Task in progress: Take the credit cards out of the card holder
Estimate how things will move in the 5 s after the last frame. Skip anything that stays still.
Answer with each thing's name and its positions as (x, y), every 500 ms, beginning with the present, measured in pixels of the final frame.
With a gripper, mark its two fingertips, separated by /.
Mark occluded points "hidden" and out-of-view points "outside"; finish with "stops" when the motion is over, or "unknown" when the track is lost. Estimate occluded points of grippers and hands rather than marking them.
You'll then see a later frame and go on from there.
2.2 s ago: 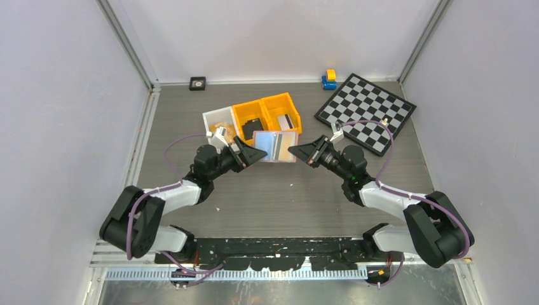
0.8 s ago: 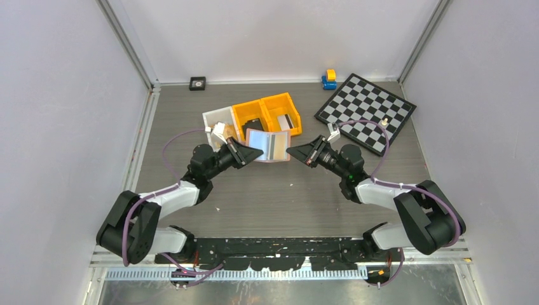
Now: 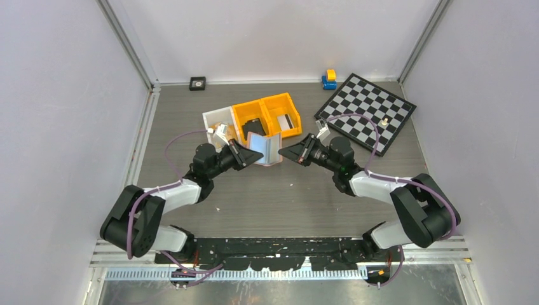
pinkish-brown card holder: (264, 149) (266, 151) (270, 153) (276, 154) stops
gold credit card: (274, 150) (276, 152) (279, 154) (283, 156) (283, 156) (281, 156) (281, 155) stops
robot's right gripper: (279, 152)/(279, 152) (279, 155)/(280, 156) (277, 156)/(281, 159) (276, 159)/(279, 161) (277, 161)/(279, 161) (277, 161)/(279, 162) (277, 160)/(279, 161) (279, 155)/(286, 159) (296, 146)/(307, 151) (282, 155)/(286, 157) (276, 158)/(279, 159)

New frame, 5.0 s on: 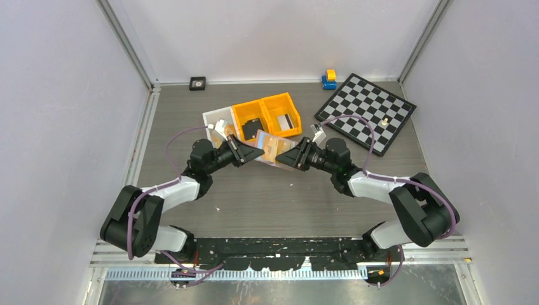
pinkish-brown card holder: (276, 151) (278, 151) (277, 150) (279, 150) (279, 149) (269, 147) (254, 143) (233, 142) (210, 142) (194, 139) (196, 139)
gold credit card: (279, 152) (279, 151) (278, 150) (277, 148) (276, 147) (275, 148) (275, 150) (275, 151) (263, 147) (239, 138) (225, 132)
gold credit card: (286, 154) (288, 156) (287, 154) (289, 153) (290, 152) (280, 149) (264, 145) (244, 142) (220, 140) (204, 136) (206, 136)
robot's left gripper: (263, 151)/(263, 151) (266, 152)/(266, 152) (266, 150)/(266, 150) (267, 149)/(267, 149) (266, 149)/(266, 148) (254, 147)/(254, 146) (244, 145)/(245, 145) (221, 146)/(222, 145) (200, 147)/(201, 146) (190, 149)/(191, 148) (191, 149)/(192, 148)
robot's right gripper: (276, 158)/(279, 159) (275, 156)/(278, 158) (275, 152)/(278, 155) (277, 151)/(277, 152) (278, 151)/(278, 151) (278, 152)/(278, 152) (279, 155)/(279, 155) (280, 157)/(280, 157) (269, 151)/(269, 151) (239, 142)/(239, 142) (225, 133)/(225, 133)

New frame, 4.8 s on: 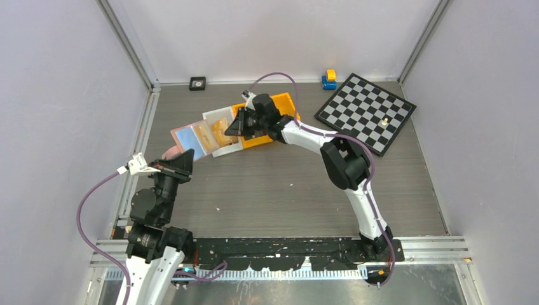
pinkish-brown card holder: (194, 139) (200, 140) (214, 138) (234, 135) (245, 135) (253, 134) (255, 136) (256, 138) (263, 141) stops
gold credit card: (204, 136) (211, 137) (224, 135) (245, 135) (255, 134) (263, 134) (265, 136) (267, 138) (274, 142) stops
robot's left gripper: (190, 149)/(191, 148) (194, 149)/(195, 148) (206, 145)/(207, 145) (233, 140)/(233, 140) (242, 138)/(243, 138) (244, 140)/(245, 140) (246, 142)/(246, 142) (246, 141)/(247, 141) (251, 144)/(251, 144) stops
robot's right gripper: (227, 134)/(227, 134) (223, 133)/(228, 133) (246, 140)/(262, 139) (274, 157)/(290, 157) (280, 148)/(295, 151) (282, 146)/(296, 149) (286, 146)/(298, 150) (281, 145)/(290, 149) (280, 144)/(287, 147) (280, 144)/(282, 146) (281, 142)/(282, 143)

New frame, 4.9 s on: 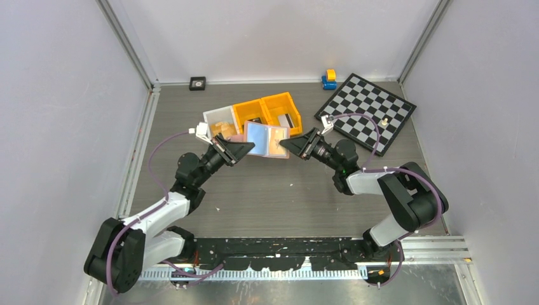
gold credit card: (278, 142) (277, 142) (280, 144) (282, 145) (278, 146) (275, 145) (273, 143) (272, 142) (271, 142) (268, 140) (266, 141)
robot's left gripper: (253, 143)/(253, 143) (252, 144)/(252, 144) (228, 147)/(241, 139) (257, 145)/(260, 144) (266, 148)/(269, 147) (269, 147)/(270, 146) (268, 143)/(268, 143) (267, 143)/(268, 142) (265, 142)/(265, 141) (262, 140)/(262, 140) (261, 140)/(261, 140)

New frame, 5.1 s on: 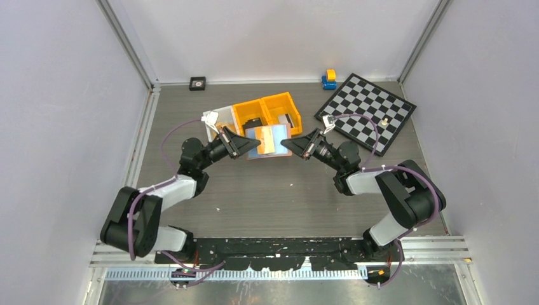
pinkish-brown card holder: (269, 142) (288, 139) (290, 140) (289, 141) (285, 141) (280, 136) (280, 134) (277, 140) (279, 147) (289, 153) (288, 159)
gold credit card: (265, 141) (242, 138) (227, 132) (225, 133) (223, 133) (223, 133) (223, 133) (223, 133) (223, 133) hidden hidden
robot's left gripper: (259, 141)/(259, 141) (238, 140)/(238, 140) (223, 131)/(224, 131) (221, 133)/(221, 133) (228, 129)/(242, 121) (252, 144)/(262, 139) (264, 137)/(265, 136) (264, 138)/(264, 138) (268, 145)/(269, 145) (254, 151)/(266, 146) (249, 148)/(261, 143)
robot's right gripper: (282, 141)/(282, 141) (297, 139)/(297, 139) (299, 140)/(299, 140) (298, 140)/(298, 140) (295, 140)/(295, 140) (293, 136)/(293, 136) (292, 135)/(292, 135) (288, 139)/(288, 139) (282, 146)/(282, 146) (293, 149)/(293, 149) (297, 161)/(299, 161)

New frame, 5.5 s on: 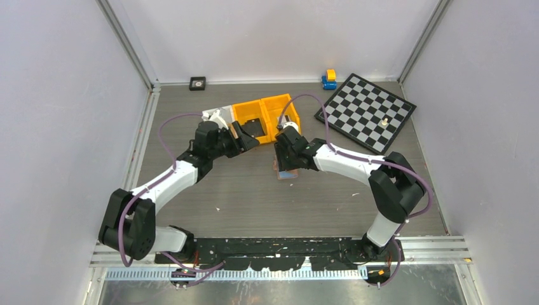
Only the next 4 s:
robot's left gripper: (247, 146)/(258, 141) (246, 146)/(256, 141) (246, 147)/(257, 141) (244, 147)/(255, 142) (232, 143)/(249, 139) (211, 146)/(234, 146) (198, 148)/(223, 149) (193, 155)/(216, 156) (193, 151)/(216, 152)
robot's right gripper: (280, 167)/(290, 165) (273, 172)/(287, 169) (281, 164)/(288, 163) (291, 164)/(292, 164) (302, 156)/(305, 156) (331, 140)/(354, 143) (350, 152)/(372, 157) (349, 145)/(365, 147) (362, 143)/(383, 150)

